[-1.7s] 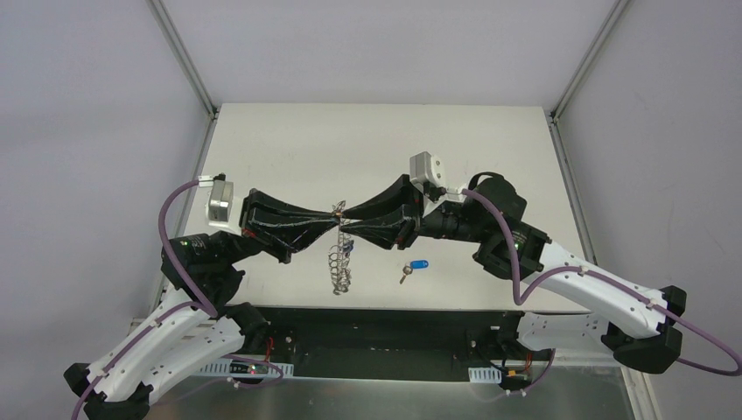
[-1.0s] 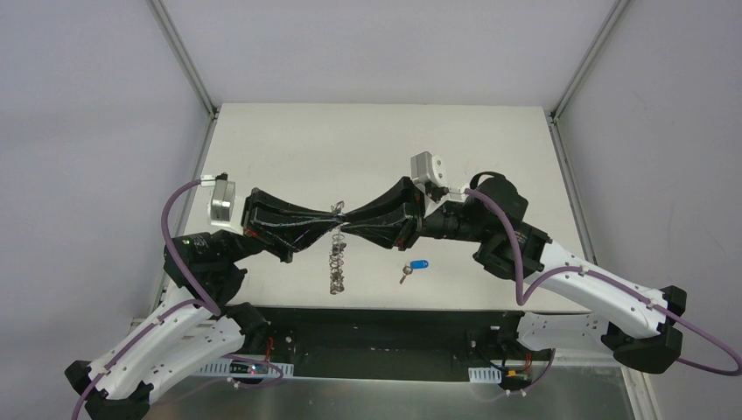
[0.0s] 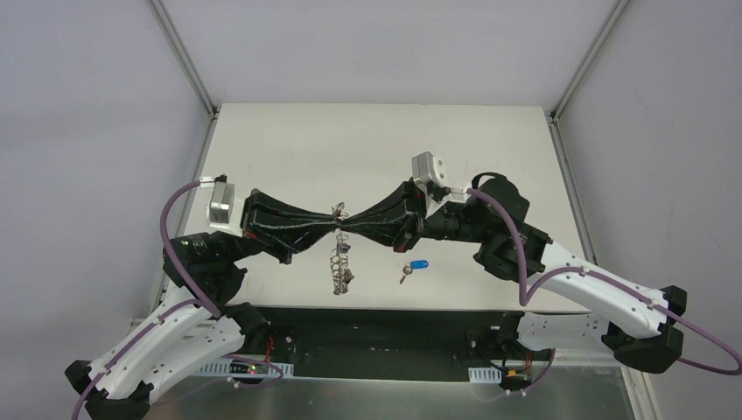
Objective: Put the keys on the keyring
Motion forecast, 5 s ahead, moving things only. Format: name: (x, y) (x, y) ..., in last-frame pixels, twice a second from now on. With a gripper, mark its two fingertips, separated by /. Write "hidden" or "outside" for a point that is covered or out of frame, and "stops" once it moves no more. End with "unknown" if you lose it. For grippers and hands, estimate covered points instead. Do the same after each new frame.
large metal keyring with small rings: (341, 248) (357, 256) (364, 290) (362, 295) (359, 296) (347, 293) (347, 296) (351, 297) (342, 288) (323, 270) (332, 252)
robot's left gripper: (339, 219)/(338, 220) (327, 230)/(325, 248) (353, 245)/(351, 257) (352, 263)/(351, 271) (349, 267)/(348, 274) (349, 267)/(349, 274) (350, 266)/(350, 270) (351, 266)/(351, 267) (338, 254)/(338, 255) (325, 236)/(325, 238) (318, 222)/(318, 223)
robot's right gripper: (341, 223)/(341, 223) (355, 235)/(355, 235) (365, 265)/(365, 265) (363, 272)/(363, 272) (354, 270)/(354, 270) (352, 270)/(352, 270) (351, 274)/(351, 274) (351, 274)/(351, 274) (366, 270)/(366, 257) (355, 254)/(354, 239) (333, 246)/(333, 233)

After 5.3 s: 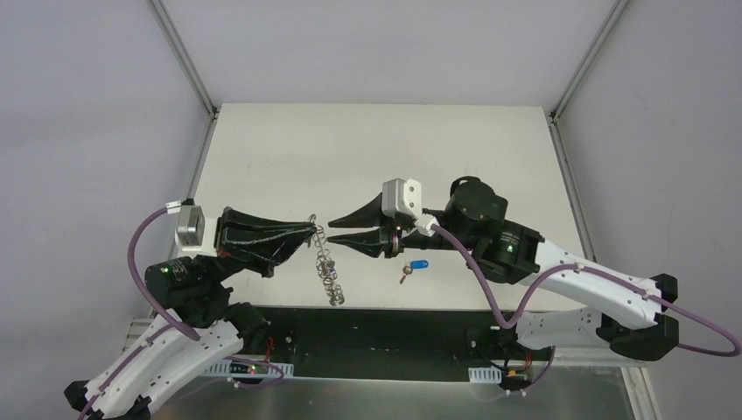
large metal keyring with small rings: (326, 261) (322, 259) (329, 259) (332, 263) (326, 260) (341, 265) (390, 257) (434, 241) (434, 248) (449, 249) (447, 250)
robot's left gripper: (312, 223)/(312, 225) (317, 225)/(317, 226) (320, 229)/(320, 231) (321, 230)/(321, 232) (322, 232)/(322, 234) (307, 224)/(307, 251) (342, 214)/(356, 243) (362, 231)/(381, 243) (386, 250)/(402, 252) (402, 253)/(415, 253) (407, 262)/(416, 263)
robot's right gripper: (327, 237)/(328, 225) (326, 235)/(327, 223) (324, 235)/(325, 225) (323, 236)/(323, 231) (324, 235)/(324, 235) (343, 243)/(343, 243) (392, 244)/(392, 244) (439, 222)/(439, 222) (455, 223)/(455, 223) (461, 226)/(461, 226) (463, 227)/(463, 227)

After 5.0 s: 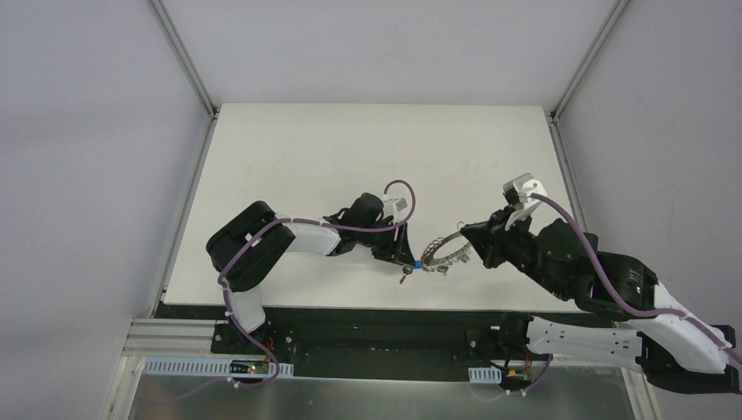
large metal keyring with small rings: (448, 249) (449, 250) (455, 251) (449, 254) (442, 258) (421, 280) (401, 302) (390, 317) (384, 304) (376, 302) (372, 302)
key with blue tag: (413, 269) (413, 269) (413, 269) (412, 261) (405, 244) (385, 251) (365, 258) (364, 275) (356, 286) stops
robot's left gripper: (406, 261)/(416, 262) (411, 259)/(418, 260) (411, 261)/(415, 262) (412, 262)/(412, 262) (405, 232)/(406, 232) (381, 226)/(381, 227) (367, 240)/(367, 241) (364, 260)/(363, 261) (358, 275)/(357, 276) stops
robot's right gripper: (462, 227)/(462, 227) (464, 227)/(464, 227) (466, 228)/(466, 228) (464, 229)/(464, 229) (457, 236)/(457, 236) (435, 256)/(435, 256) (408, 280)/(408, 280) (390, 294)/(390, 294) (381, 285)/(381, 285) (374, 287)/(374, 287) (366, 281)/(366, 281)

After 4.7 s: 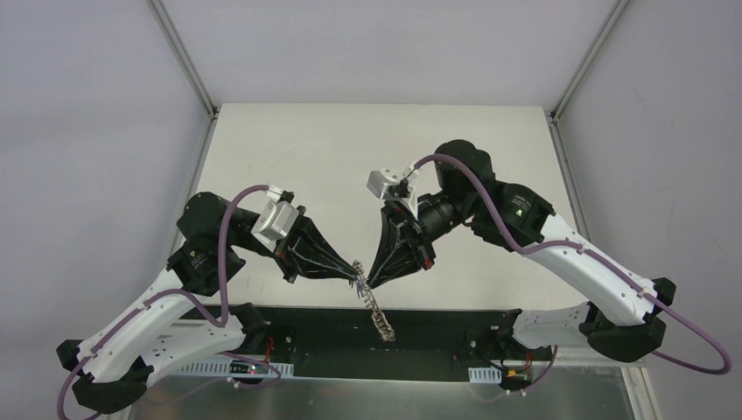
large metal keyring with small rings: (372, 302) (371, 303) (369, 305) (371, 305) (371, 298) (375, 291) (368, 274) (365, 261) (367, 252) (369, 247) (366, 246)
key with blue tag: (359, 284) (358, 285) (358, 287) (357, 288) (356, 286) (359, 283) (363, 259) (365, 240) (366, 229) (367, 222) (367, 221)
robot's left gripper: (357, 275)/(357, 276) (357, 275)/(357, 276) (357, 275)/(357, 276) (357, 275)/(357, 277) (355, 277)/(354, 279) (357, 270)/(357, 272) (360, 261)/(355, 274) (358, 230)/(358, 247) (364, 211)/(365, 228) stops
robot's right gripper: (369, 283)/(369, 283) (364, 281)/(364, 281) (364, 282)/(364, 282) (363, 282)/(363, 282) (366, 274)/(366, 274) (368, 266)/(368, 266) (367, 247)/(367, 247) (376, 239)/(376, 239) (373, 222)/(373, 222) stops

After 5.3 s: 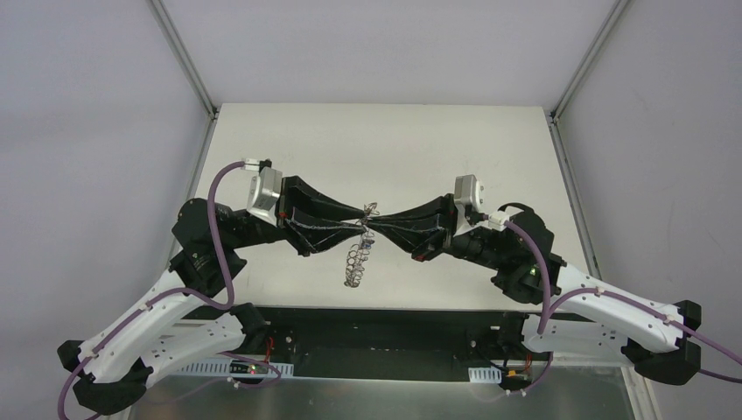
large metal keyring with small rings: (362, 246) (370, 247) (369, 248) (365, 251) (365, 256) (369, 274) (369, 282) stops
key with blue tag: (366, 223) (368, 222) (368, 223) (368, 226) (366, 240) (366, 262) (365, 270) stops
robot's left gripper: (365, 213)/(365, 225) (364, 216)/(364, 223) (365, 219)/(365, 220) (366, 219)/(366, 221) (366, 232)/(367, 233) (368, 250)/(368, 251) (367, 262)/(367, 263) stops
robot's right gripper: (368, 221)/(368, 221) (368, 222)/(368, 222) (368, 222)/(368, 222) (368, 229)/(369, 225) (384, 242)/(388, 223) (386, 262)/(388, 242) (381, 262)/(380, 244) (376, 267)/(374, 254) (369, 265)/(367, 252) (365, 263)/(364, 254) (366, 260)/(366, 259)

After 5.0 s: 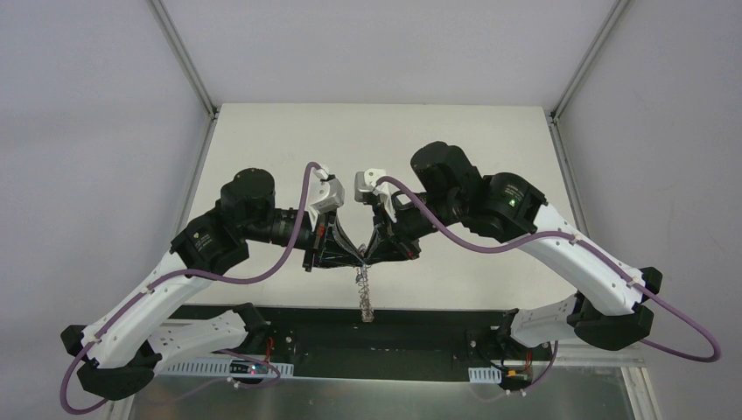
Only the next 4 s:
large metal keyring with small rings: (364, 284) (360, 285) (371, 269) (372, 256) (366, 246) (366, 236) (362, 242) (371, 241) (377, 242)
key with blue tag: (363, 270) (361, 266) (366, 250) (368, 235) (368, 218) (368, 209) (368, 210) (364, 212) (362, 217)
robot's left gripper: (366, 260)/(366, 261) (363, 262)/(363, 263) (349, 241)/(347, 264) (349, 222)/(349, 247) (343, 198)/(347, 226) (360, 187)/(363, 218) (364, 204)/(365, 210) (360, 208)/(360, 210) (358, 213)/(358, 214)
robot's right gripper: (366, 260)/(365, 259) (363, 261)/(363, 261) (372, 249)/(372, 249) (373, 219)/(373, 219) (378, 201)/(378, 201) (375, 207)/(375, 207) stops

